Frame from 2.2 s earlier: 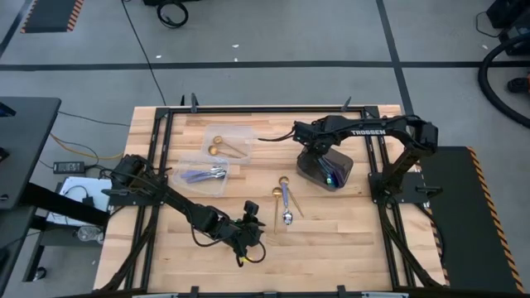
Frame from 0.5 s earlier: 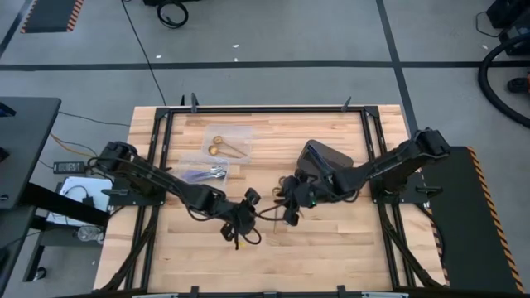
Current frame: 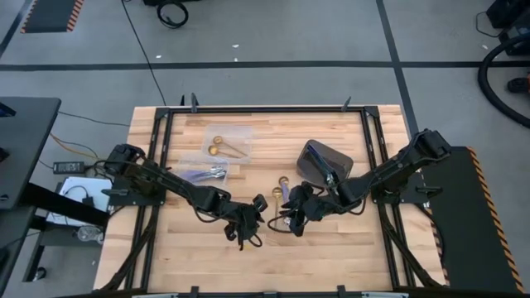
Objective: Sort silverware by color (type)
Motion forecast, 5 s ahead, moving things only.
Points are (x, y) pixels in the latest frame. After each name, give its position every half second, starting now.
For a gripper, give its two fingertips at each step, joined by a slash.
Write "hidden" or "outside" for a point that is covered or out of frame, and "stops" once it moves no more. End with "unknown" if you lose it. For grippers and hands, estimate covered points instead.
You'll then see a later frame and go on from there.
gold spoon: (277, 208) (277, 208) (277, 208) (277, 208) (277, 208) (277, 208) (277, 208) (278, 205) (279, 202) (281, 198) (279, 184)
robot's left gripper: (264, 221)/(260, 226) (269, 215)/(265, 220) (276, 208)/(272, 213) (280, 204)/(276, 209) (280, 205)/(275, 208) (276, 208)/(271, 211) (271, 211)/(270, 212) (279, 215)/(279, 215) (275, 212)/(275, 213) (282, 201)/(282, 201) (285, 188)/(285, 189)
robot's right gripper: (279, 213)/(281, 207) (284, 214)/(286, 209) (292, 211)/(295, 206) (296, 212)/(299, 207) (303, 207)/(306, 202) (301, 208)/(304, 203) (301, 209)/(304, 204) (301, 210)/(304, 205) (299, 207)/(301, 201) (291, 199)/(293, 191) (290, 189)/(293, 182)

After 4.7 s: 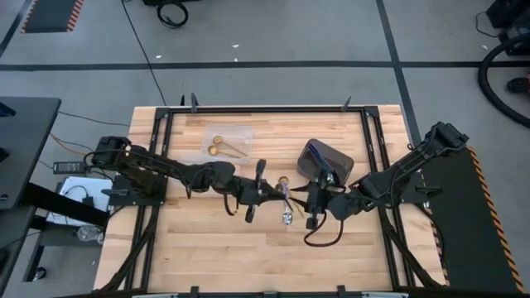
gold spoon: (282, 196) (271, 175) (250, 151) (235, 138) (233, 135) (236, 138) (239, 142) (237, 143) (232, 143) (230, 146) (229, 147)
clear plastic container of lavender spoons: (201, 175) (201, 175) (201, 175) (201, 175) (201, 175) (196, 173) (190, 172) stops
robot's left gripper: (285, 197)/(285, 198) (272, 174)/(272, 175) (254, 152)/(254, 152) (237, 137)/(238, 137) (232, 136)/(233, 136) (235, 139)/(235, 140) (235, 141)/(235, 141) (238, 146)/(238, 146) (228, 142)/(228, 143) stops
robot's right gripper: (289, 197)/(291, 190) (290, 190)/(292, 183) (288, 187)/(290, 180) (284, 185)/(285, 178) (285, 199)/(285, 191) (289, 203)/(289, 196) (288, 200)/(288, 192) (287, 195)/(288, 188) stops

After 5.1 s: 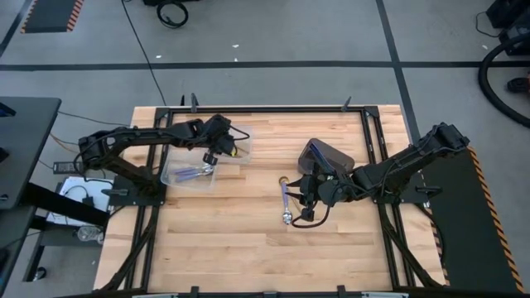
silver spoon with lavender handle: (286, 205) (286, 205) (286, 205) (286, 205) (286, 205) (286, 205) (283, 207) (285, 215) (286, 219) stops
robot's left gripper: (229, 139)/(227, 144) (242, 134)/(242, 141) (250, 164)/(250, 172) (249, 190)/(249, 197) (245, 206)/(244, 214) (239, 218)/(237, 226) (233, 230)/(231, 238) (233, 230)/(231, 238) (238, 219)/(237, 227) (239, 213)/(238, 226) (240, 214)/(239, 226)
robot's right gripper: (286, 193)/(287, 185) (285, 194)/(286, 187) (290, 196)/(292, 189) (295, 205)/(297, 199) (293, 205)/(296, 199) (294, 201)/(297, 195) (296, 204)/(297, 201) (300, 204)/(300, 203) (296, 200)/(296, 200) (289, 201)/(290, 197) (290, 201)/(291, 197)

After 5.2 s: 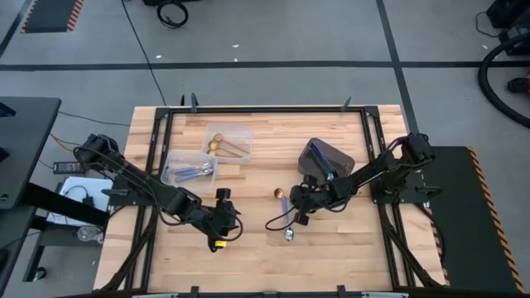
gold spoon: (294, 201) (294, 202) (289, 196) (282, 194) (276, 193) (271, 191) (270, 191) (269, 190) (268, 191) (263, 190) (255, 183)
robot's left gripper: (240, 214)/(239, 226) (245, 211)/(244, 223) (260, 190)/(260, 202) (264, 189)/(262, 198) (265, 189)/(262, 198) (266, 187)/(264, 193) (265, 185)/(263, 190) (265, 186)/(263, 190) (264, 188)/(264, 189) (257, 186)/(257, 186) (248, 178)/(248, 178)
robot's right gripper: (291, 202)/(292, 198) (293, 201)/(293, 200) (286, 196)/(287, 195) (278, 196)/(278, 196) (268, 195)/(268, 195) (266, 194)/(266, 194) (265, 194)/(266, 194) (264, 191)/(264, 191) (263, 193)/(264, 190) (267, 190)/(269, 183) (272, 201)/(274, 192)

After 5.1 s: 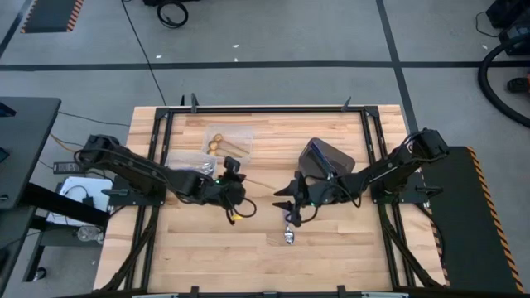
gold spoon: (253, 181) (241, 165) (231, 150) (229, 146) (229, 146) (229, 146) (229, 146) (229, 146) hidden (229, 146) (229, 146)
robot's left gripper: (246, 176)/(246, 177) (231, 157)/(231, 158) (226, 138)/(226, 139) (223, 134)/(223, 135) (225, 136)/(224, 137) (226, 140)/(225, 141) (226, 137)/(224, 143) (235, 133)/(236, 143) (245, 159)/(246, 169) (246, 177)/(247, 187) (243, 188)/(244, 198)
robot's right gripper: (272, 203)/(274, 193) (273, 205)/(274, 195) (273, 205)/(274, 195) (273, 205)/(274, 195) (273, 205)/(274, 195) (273, 205)/(274, 195) (273, 202)/(274, 193) (278, 200)/(281, 192) (289, 205)/(293, 197) (290, 215)/(294, 208) (284, 222)/(289, 215)

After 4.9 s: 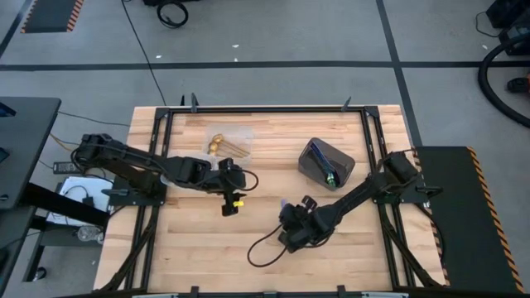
robot's left gripper: (245, 185)/(246, 194) (239, 204)/(239, 214) (242, 205)/(242, 216) (242, 208)/(242, 219) (242, 208)/(241, 219) (247, 209)/(246, 221) (246, 209)/(245, 220) (246, 209)/(245, 221) (245, 222)/(242, 233) (245, 224)/(241, 235) (251, 213)/(248, 223)
robot's right gripper: (285, 220)/(290, 213) (285, 224)/(291, 216) (286, 226)/(293, 215) (288, 227)/(291, 222) (289, 226)/(290, 225) (289, 225)/(289, 225) (294, 229)/(296, 223) (297, 235)/(300, 227) (297, 232)/(297, 231) (296, 228)/(296, 228) (287, 229)/(287, 229)

